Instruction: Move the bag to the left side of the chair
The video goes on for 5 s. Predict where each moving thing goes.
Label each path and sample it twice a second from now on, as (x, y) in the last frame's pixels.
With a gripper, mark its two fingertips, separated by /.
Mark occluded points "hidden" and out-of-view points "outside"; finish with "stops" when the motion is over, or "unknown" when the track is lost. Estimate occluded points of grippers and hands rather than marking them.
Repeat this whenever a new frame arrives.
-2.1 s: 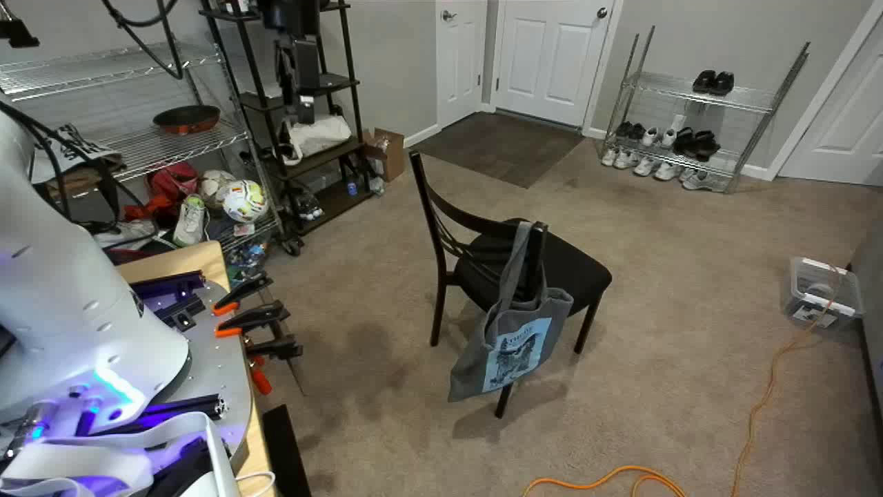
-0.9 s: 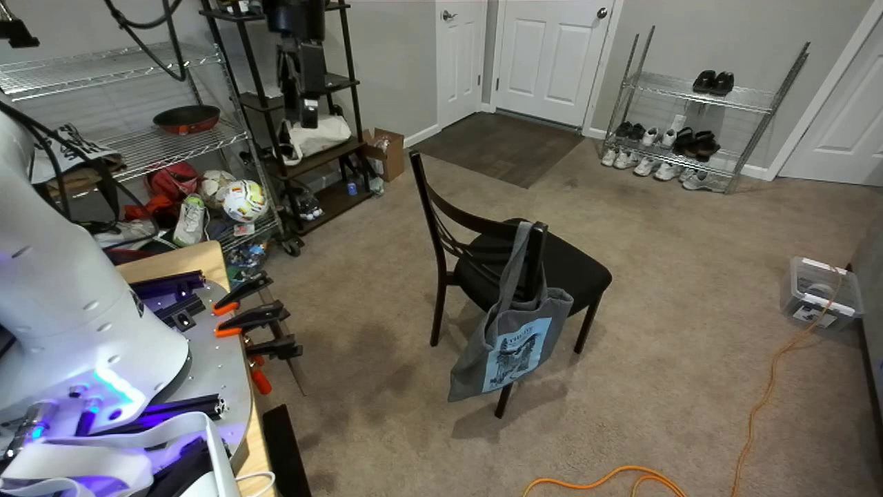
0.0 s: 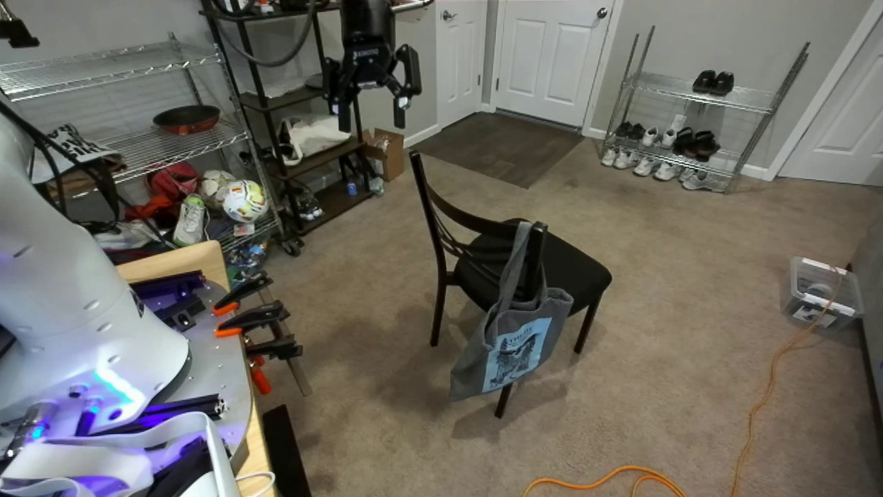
gripper: (399, 127)/(349, 132) (445, 99)/(389, 116) (475, 86)/(423, 111) (475, 86)/(423, 111) (464, 120)/(417, 134) (453, 143)/(416, 151) (450, 149)/(419, 154) (459, 127)/(430, 137) (470, 138)/(446, 157) (490, 155)/(465, 177) (505, 169)/(487, 194)

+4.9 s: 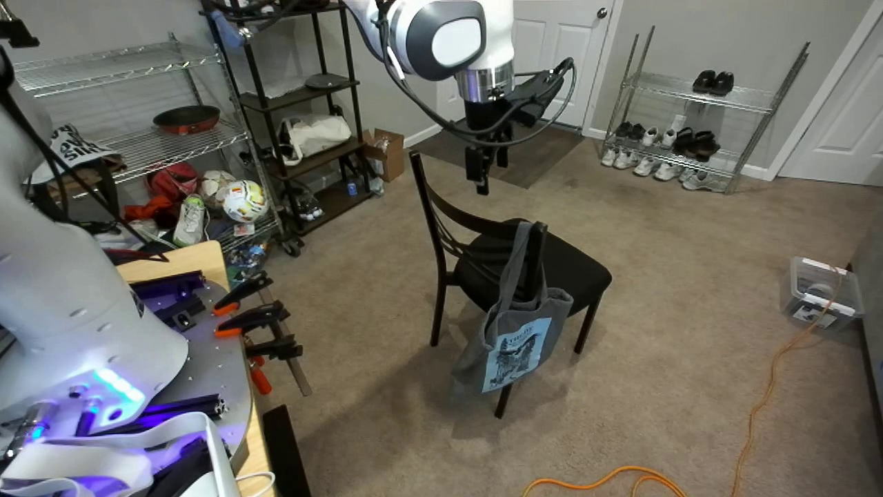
gripper: (503, 168)/(484, 193) (514, 182)/(498, 206) (525, 195)/(510, 218) (528, 204)/(516, 226) (534, 208)/(521, 231) (534, 211)/(523, 233) (529, 215)/(520, 234) (525, 216)/(518, 230) (528, 204)/(518, 226) (526, 212)/(520, 225) (525, 218)/(524, 220)

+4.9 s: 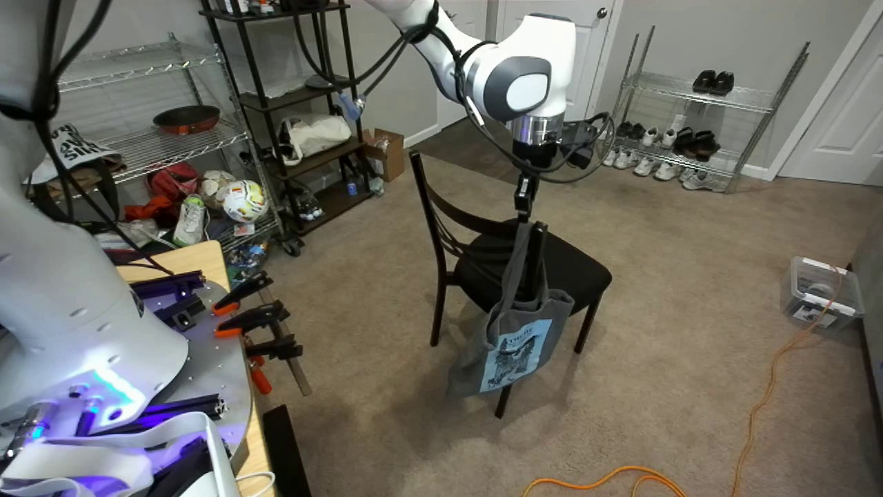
grey tote bag with blue print: (512, 334) (512, 334) (512, 334) (512, 334) (512, 334) (512, 334) (512, 333) (513, 328) (513, 318) (518, 305) (545, 308)
gripper: (525, 217)/(523, 222) (525, 219)/(524, 220) (527, 212)/(522, 224) (530, 205)/(521, 226) (532, 207)/(522, 229) (529, 214)/(522, 230) (525, 224)/(522, 228) (523, 222)/(522, 224) (516, 199)/(515, 201) (528, 184)/(526, 186) (570, 177)/(568, 180)

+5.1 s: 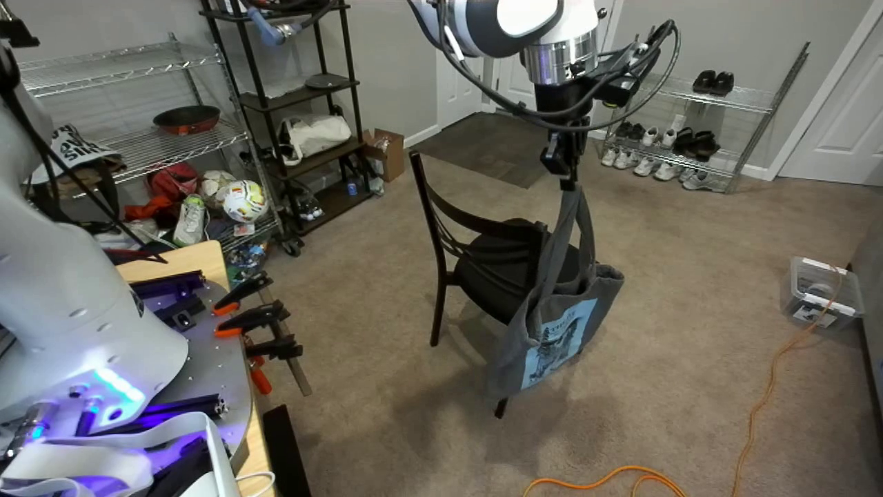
grey tote bag with blue print: (555, 312) (493, 350) (421, 318) (408, 327) (398, 333) (402, 311) (404, 296) (400, 271) (404, 269) (411, 255) (418, 238)
gripper: (569, 187)/(568, 190) (493, 215)/(491, 217) (443, 216)/(441, 217) (415, 212)/(413, 213) (396, 213)/(395, 214) (390, 202)/(389, 203) (390, 182)/(389, 184) (396, 164)/(395, 165) (392, 156)/(391, 158) (389, 137)/(388, 139) (402, 118)/(401, 120)

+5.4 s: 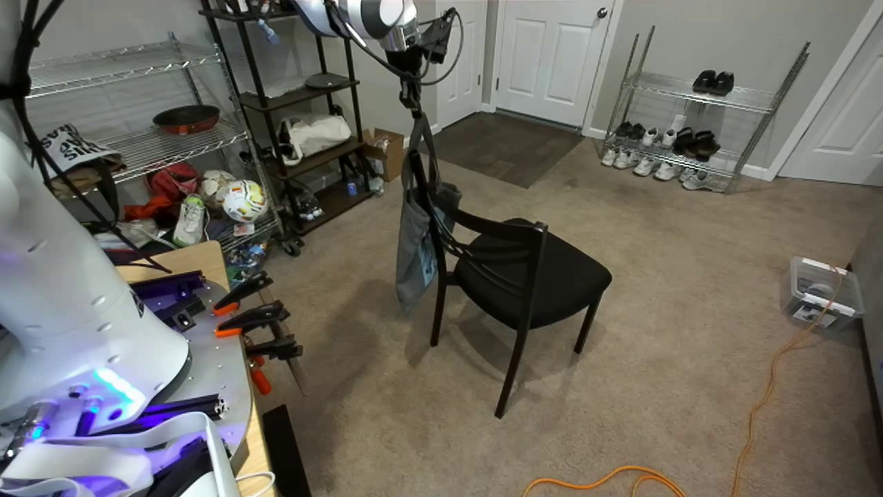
grey tote bag with blue print: (424, 225) (415, 230) (415, 234) (413, 234) (415, 234) (417, 237) (419, 240) (420, 241) (420, 242) (418, 240) (417, 236)
gripper: (418, 115)/(417, 117) (424, 133)/(424, 135) (422, 144)/(421, 146) (427, 148)/(426, 150) (430, 144)/(429, 146) (433, 148)/(431, 150) (433, 141)/(431, 142) (433, 133)/(431, 134) (429, 128)/(428, 130) (415, 125)/(414, 127) (410, 120)/(409, 122)

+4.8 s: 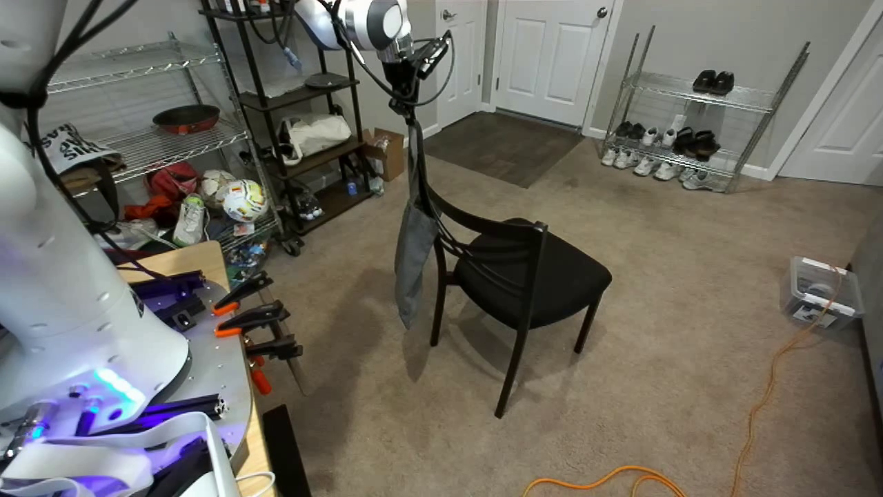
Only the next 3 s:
grey tote bag with blue print: (417, 239) (420, 226) (417, 227) (417, 238) (421, 249) (424, 257) (425, 260)
gripper: (412, 122)/(411, 124) (407, 115)/(406, 117) (413, 114)/(412, 116) (405, 123)/(404, 125) (408, 132)/(406, 134) (415, 132)/(406, 146) (417, 129)/(402, 150)

